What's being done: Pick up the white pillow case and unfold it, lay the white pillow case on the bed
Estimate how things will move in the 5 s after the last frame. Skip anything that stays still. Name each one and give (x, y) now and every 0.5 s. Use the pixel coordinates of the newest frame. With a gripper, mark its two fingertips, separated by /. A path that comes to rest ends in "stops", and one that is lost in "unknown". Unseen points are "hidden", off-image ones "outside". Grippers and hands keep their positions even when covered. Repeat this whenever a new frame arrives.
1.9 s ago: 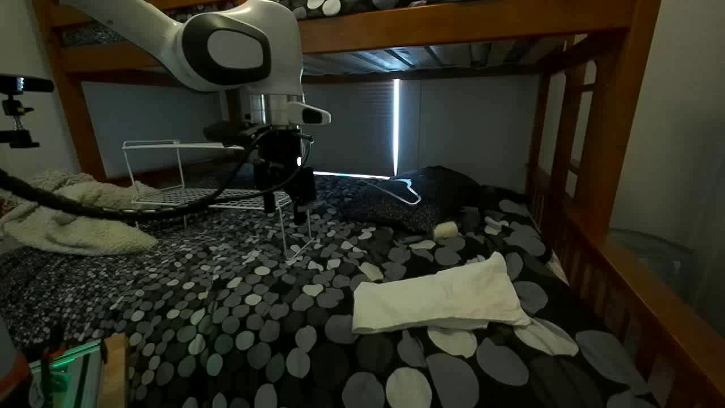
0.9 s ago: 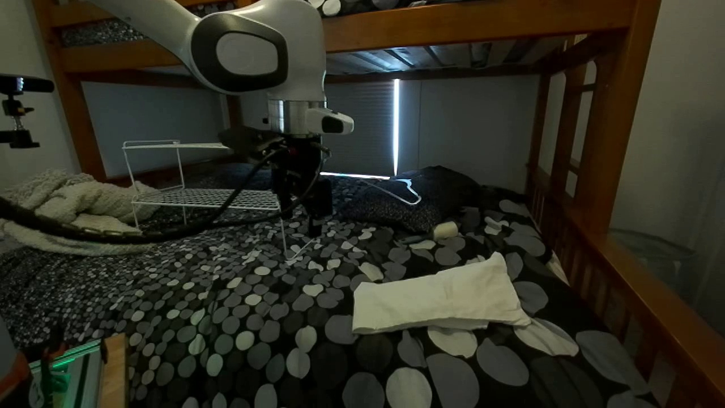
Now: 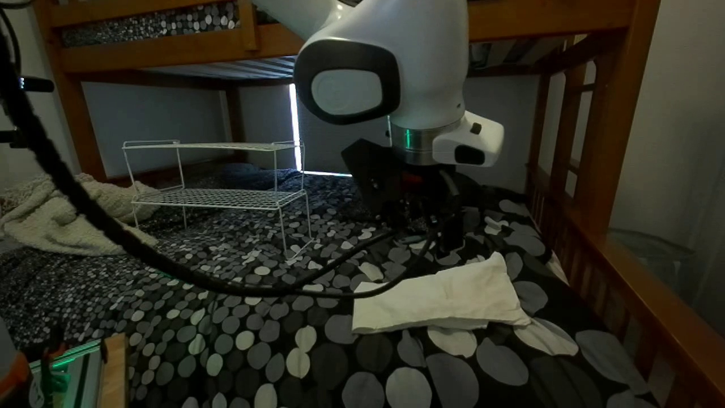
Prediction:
gripper: (441, 257)/(416, 221) (446, 253)/(420, 219) (455, 244)/(429, 211) (468, 259)/(440, 226) (483, 289)/(456, 253) (492, 312)/(467, 274) (492, 325)/(469, 286) (496, 327)/(477, 293) (496, 316)/(491, 305) (500, 302)/(500, 301) (504, 257)/(504, 257)

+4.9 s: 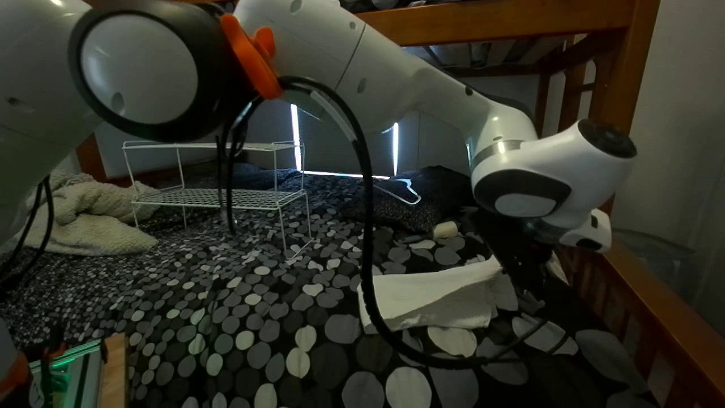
white pillow case: (444, 295) (446, 279) (442, 269) (434, 261) (426, 254) (418, 247) (406, 239) (390, 234) (363, 231) (352, 222) (372, 213)
gripper: (505, 274)/(505, 273) (490, 213)/(490, 212) (439, 190)/(439, 189) (433, 191)/(433, 191) (431, 173)/(430, 173) (400, 141)/(399, 141) (391, 138)/(391, 138) (372, 138)/(372, 138) (312, 130)/(312, 130) (327, 129)/(327, 129) (358, 86)/(358, 86)

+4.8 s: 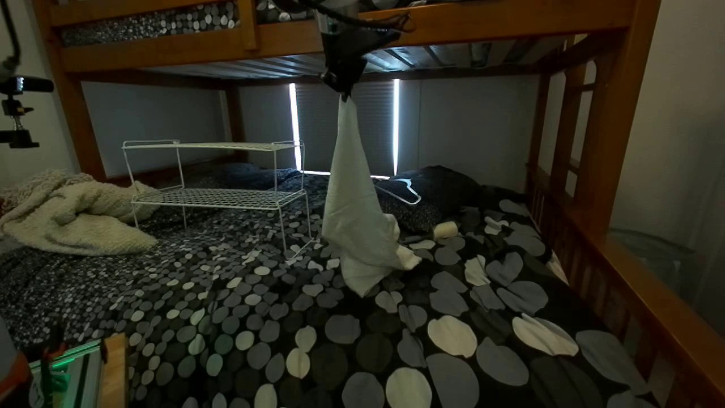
white pillow case: (358, 213) (394, 212) (429, 211) (458, 211) (465, 212) (499, 208) (535, 188) (526, 178) (523, 180) (535, 190) (535, 200)
gripper: (348, 102)/(348, 102) (386, 61)/(385, 61) outside outside outside outside outside outside outside outside outside

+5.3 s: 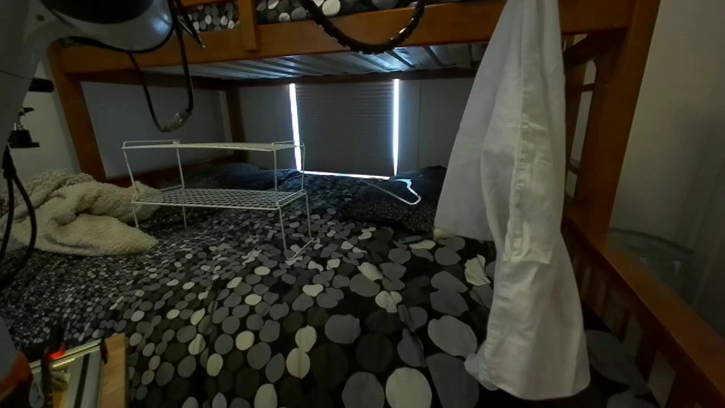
white pillow case: (518, 205) (475, 215) (459, 215) (419, 211) (390, 202) (392, 212) (380, 227) (369, 242) (367, 254) (374, 262) (369, 272)
gripper: outside outside (478, 3)/(477, 3) (399, 36)/(399, 36) (385, 48)/(385, 48) (383, 48)/(383, 47) (347, 96)/(347, 96) (328, 139)/(328, 139) (315, 162)/(315, 161) (320, 166)/(318, 162) (321, 170)/(318, 166)

